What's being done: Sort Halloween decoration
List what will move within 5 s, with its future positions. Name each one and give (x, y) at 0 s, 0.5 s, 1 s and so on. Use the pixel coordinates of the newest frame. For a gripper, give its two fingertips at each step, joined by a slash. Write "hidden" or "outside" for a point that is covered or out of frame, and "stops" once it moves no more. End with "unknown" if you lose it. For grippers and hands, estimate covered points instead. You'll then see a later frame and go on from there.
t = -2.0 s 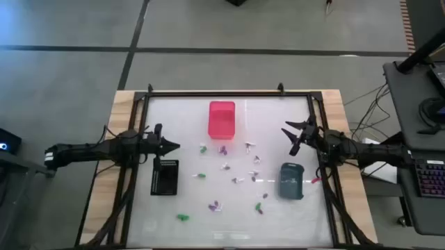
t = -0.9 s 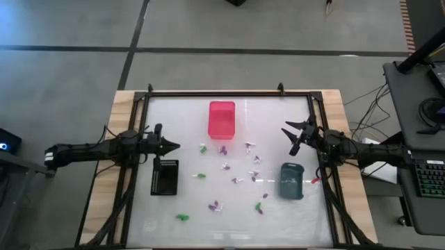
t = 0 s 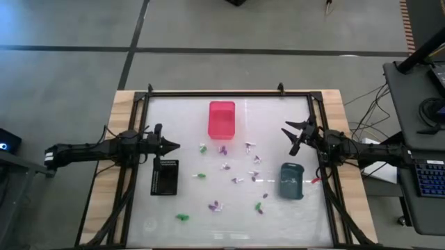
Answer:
robot's left gripper: (180, 146)/(180, 146) (180, 146)/(180, 146) (178, 133)/(178, 133) (177, 130)/(177, 130) (171, 120)/(171, 120) (177, 128)/(177, 128) (184, 134)/(184, 134) (191, 146)/(191, 146) (191, 152)/(191, 152) stops
robot's right gripper: (280, 130)/(283, 125) (280, 130)/(283, 125) (280, 130)/(283, 125) (280, 129)/(282, 127) (277, 132)/(279, 130) (264, 132)/(267, 129) (255, 137)/(258, 133) (245, 155)/(246, 151) (230, 169)/(230, 165) (227, 168)/(227, 164) (227, 167)/(227, 166)

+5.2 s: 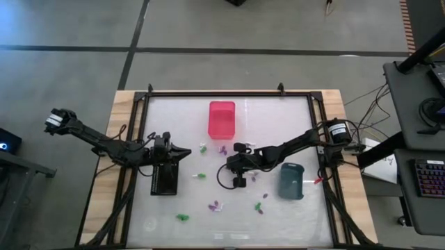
robot's left gripper: (191, 152)/(191, 152) (191, 151)/(191, 151) (191, 148)/(191, 148) (191, 147)/(191, 147) (192, 148)/(192, 148) (201, 158)/(201, 158) (206, 162)/(206, 162) (204, 152)/(205, 155) stops
robot's right gripper: (227, 167)/(227, 167) (229, 167)/(229, 167) (276, 176)/(276, 176) (290, 169)/(290, 168) (277, 165)/(279, 161) (257, 161)/(259, 156) (253, 164)/(254, 159) stops

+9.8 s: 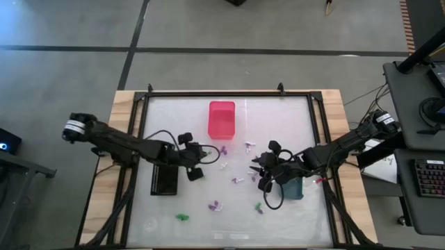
robot's left gripper: (205, 154)/(205, 155) (172, 165)/(173, 165) (157, 172)/(157, 172) (158, 167)/(158, 172) (172, 164)/(173, 170) (181, 156)/(183, 161) (195, 172)/(195, 178) (193, 175)/(193, 179) (192, 168)/(192, 172) stops
robot's right gripper: (250, 166)/(252, 161) (250, 166)/(251, 162) (249, 167)/(251, 162) (249, 167)/(251, 162) (249, 162)/(251, 157) (243, 158)/(244, 153) (239, 158)/(240, 154) (238, 158)/(239, 153) (231, 158)/(233, 154) (225, 157)/(226, 152) (224, 159)/(225, 155)

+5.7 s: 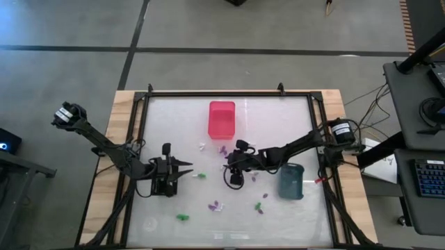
white decoration piece: (225, 165) (225, 165) hidden hidden hidden hidden hidden hidden hidden hidden (218, 120)
robot's left gripper: (193, 165)/(193, 169) (193, 165)/(193, 169) (193, 163)/(194, 167) (194, 163)/(194, 167) (194, 163)/(194, 167) (194, 163)/(194, 167) (194, 163)/(194, 167) (194, 163)/(194, 167) (194, 163)/(194, 167) (190, 159)/(191, 163) (187, 155)/(187, 159)
robot's right gripper: (224, 165)/(225, 158) (225, 166)/(226, 160) (224, 167)/(224, 161) (225, 167)/(225, 162) (225, 167)/(226, 162) (226, 166)/(226, 165) (225, 166)/(225, 166) (224, 166)/(224, 166) (223, 166)/(223, 166) (223, 164)/(223, 164) (219, 132)/(219, 132)

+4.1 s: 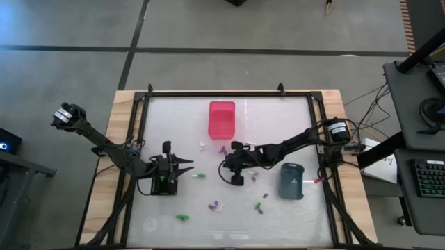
white decoration piece: hidden hidden (218, 120) (220, 116) (223, 113) stops
robot's left gripper: (194, 163)/(194, 167) (189, 158)/(190, 162) (187, 155)/(187, 159) (187, 155)/(187, 159) (187, 155)/(188, 159) (192, 158)/(192, 163) (195, 159)/(195, 163) (197, 156)/(198, 160) (201, 159)/(201, 162) (201, 150)/(201, 153) (202, 146)/(202, 149)
robot's right gripper: (223, 165)/(223, 165) (222, 159)/(222, 158) (220, 125)/(220, 125) (223, 114)/(223, 114) (221, 118)/(223, 114) (232, 145)/(233, 141) (242, 168)/(242, 164) (250, 170)/(251, 165) (255, 163)/(255, 158) stops

